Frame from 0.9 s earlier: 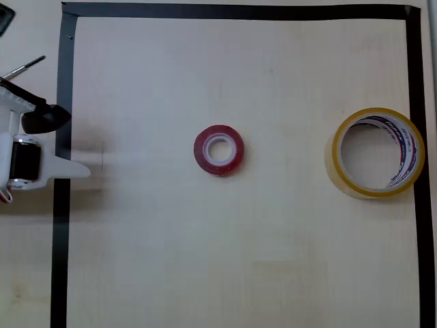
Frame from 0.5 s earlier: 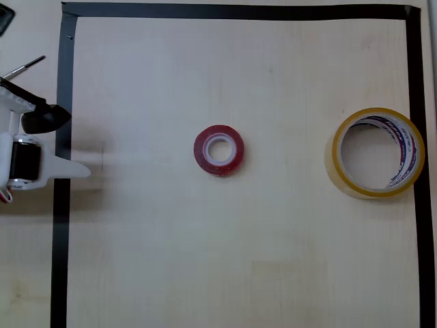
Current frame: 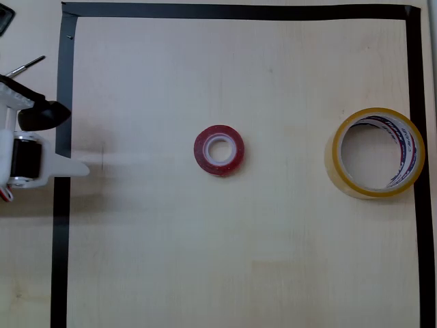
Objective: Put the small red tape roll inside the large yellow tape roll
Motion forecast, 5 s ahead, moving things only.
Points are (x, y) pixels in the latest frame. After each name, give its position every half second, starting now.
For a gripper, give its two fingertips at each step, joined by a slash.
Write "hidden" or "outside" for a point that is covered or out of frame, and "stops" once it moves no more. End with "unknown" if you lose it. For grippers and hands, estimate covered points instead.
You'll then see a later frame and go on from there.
small red tape roll: (219, 150) (219, 150) (219, 150) (220, 150) (226, 147) (225, 146) (256, 131) (299, 129) (337, 140) (356, 138) (364, 143)
gripper: (87, 169)/(87, 169) (149, 158)/(149, 158) (178, 138)/(189, 136) (188, 148)/(207, 147) (204, 150)/(222, 149) (205, 150)/(214, 150) (232, 135)/(240, 134) (289, 134)/(296, 133) (335, 137)/(341, 137) (347, 139)/(355, 138) (320, 140)/(320, 140)

